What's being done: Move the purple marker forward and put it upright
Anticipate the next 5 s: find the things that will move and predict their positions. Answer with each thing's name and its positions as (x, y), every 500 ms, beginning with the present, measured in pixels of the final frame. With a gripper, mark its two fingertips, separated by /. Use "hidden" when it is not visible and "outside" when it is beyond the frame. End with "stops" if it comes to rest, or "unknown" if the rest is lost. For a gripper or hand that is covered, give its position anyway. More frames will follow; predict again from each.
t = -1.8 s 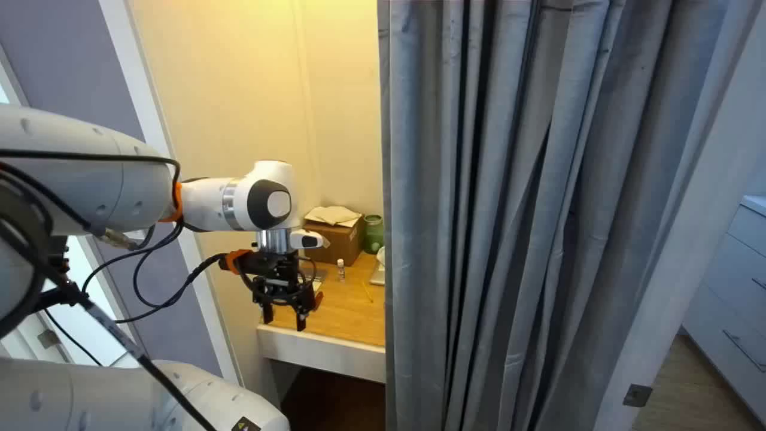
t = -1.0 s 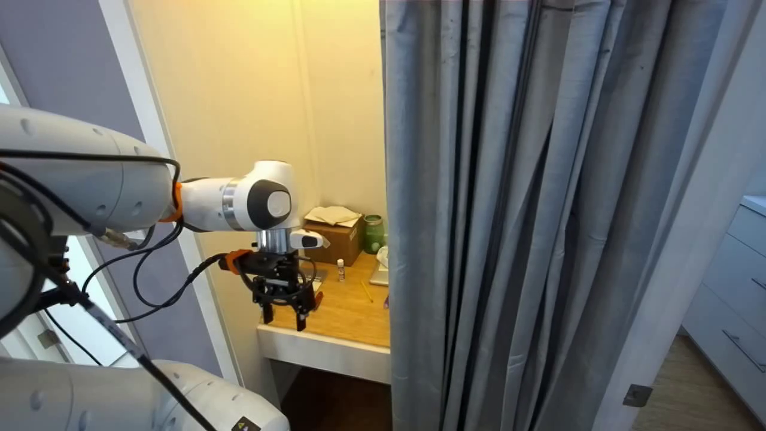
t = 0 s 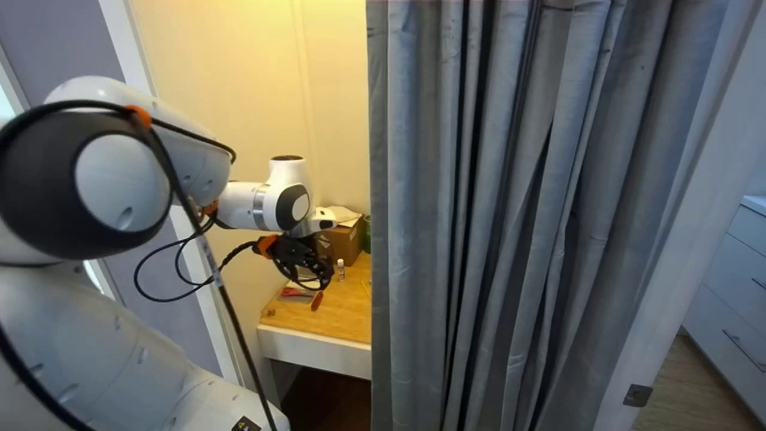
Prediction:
gripper: (323, 288)/(297, 280) (351, 268)/(325, 263) (370, 261)/(345, 259) (372, 263)/(347, 262) (376, 279)/(351, 280) (389, 279)/(366, 280) (399, 287)/(376, 289) (398, 295)/(381, 295) (392, 297)/(386, 297) (392, 303)/(387, 303) (378, 317)/(373, 316)

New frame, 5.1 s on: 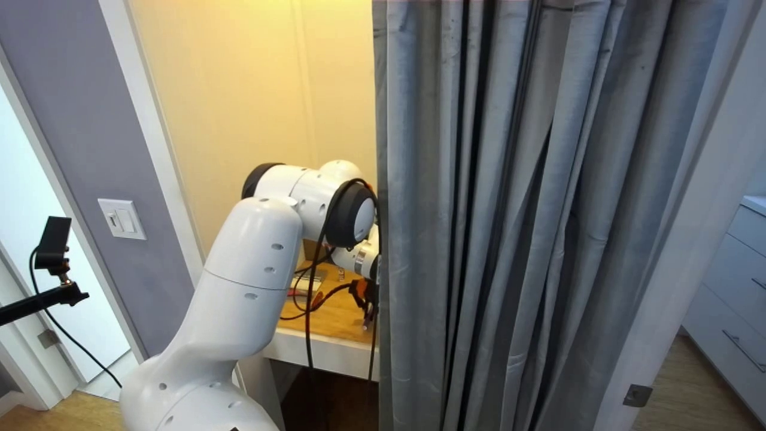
gripper: (372, 319)/(367, 317) (369, 320)/(364, 319) (369, 322)/(364, 320) (375, 320)/(357, 315) (377, 313)/(352, 311) (375, 310)/(350, 310) (376, 310)/(352, 311) (378, 309)/(353, 311) (379, 310)/(355, 313) (382, 314)/(363, 316) (376, 315)/(370, 316)

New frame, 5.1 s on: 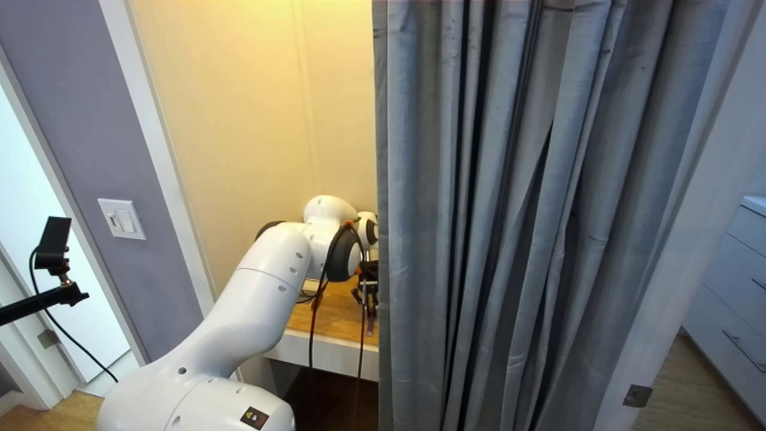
purple marker: (370, 323) (370, 316) (359, 297) (358, 282) (354, 278) (354, 278) hidden hidden hidden hidden hidden
gripper: (375, 315)/(370, 316) (375, 310)/(370, 310) (363, 288)/(358, 287) (365, 271)/(360, 270) (357, 269)/(352, 269) (358, 267)/(353, 267) (347, 256)/(342, 256) (350, 258)/(346, 258) stops

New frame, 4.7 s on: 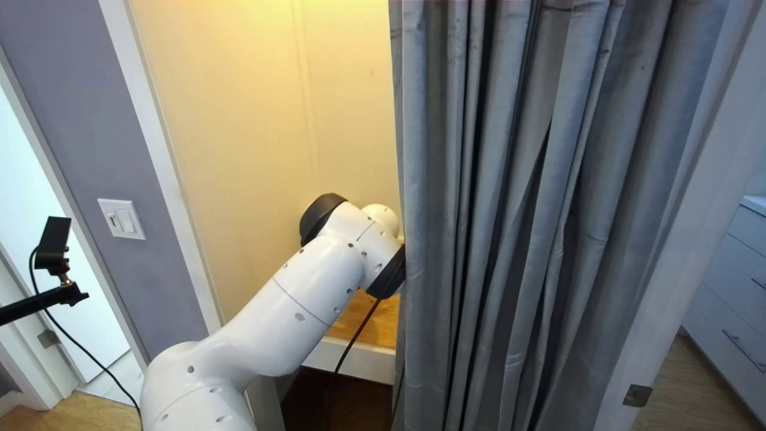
gripper: (351, 260)/(346, 260) (348, 263)/(344, 263) (349, 264)/(345, 264) (347, 263)/(342, 264) (349, 263)/(345, 264) (349, 264)/(345, 266) (353, 264)/(341, 267) (360, 261)/(340, 268) (364, 256)/(343, 261) (373, 245)/(349, 248) (378, 251)/(353, 252)

